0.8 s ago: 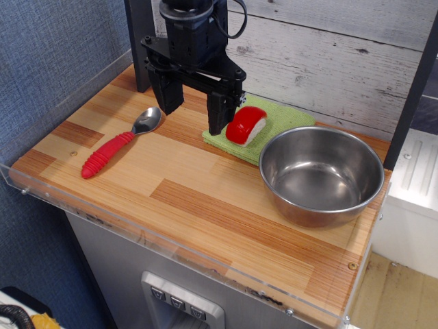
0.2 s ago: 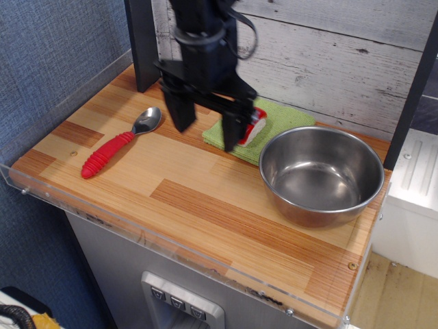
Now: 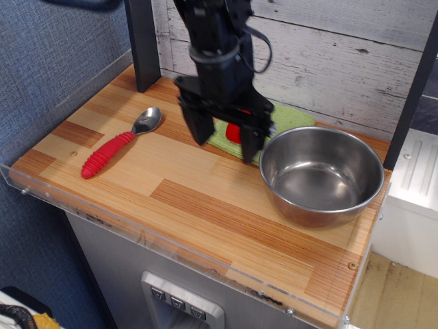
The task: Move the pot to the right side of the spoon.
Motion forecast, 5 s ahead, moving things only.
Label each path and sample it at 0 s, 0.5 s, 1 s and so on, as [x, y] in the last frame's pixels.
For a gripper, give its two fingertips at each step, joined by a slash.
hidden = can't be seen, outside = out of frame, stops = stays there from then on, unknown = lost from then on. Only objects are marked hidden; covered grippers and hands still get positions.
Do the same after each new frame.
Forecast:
stainless steel pot: [321, 176] [321, 177] [326, 182] [325, 198] [249, 161] [183, 148] [154, 156] [154, 159] [153, 161] stops
black robot gripper: [201, 143]/[247, 162] [233, 172]/[271, 186] [255, 191]/[278, 197] [262, 184]/[276, 190] [191, 148]/[203, 154] [129, 137]/[140, 144] [103, 145]/[114, 152] [105, 149]/[116, 155] [107, 152]/[118, 158] [109, 142]/[133, 151] [120, 135]/[154, 147]

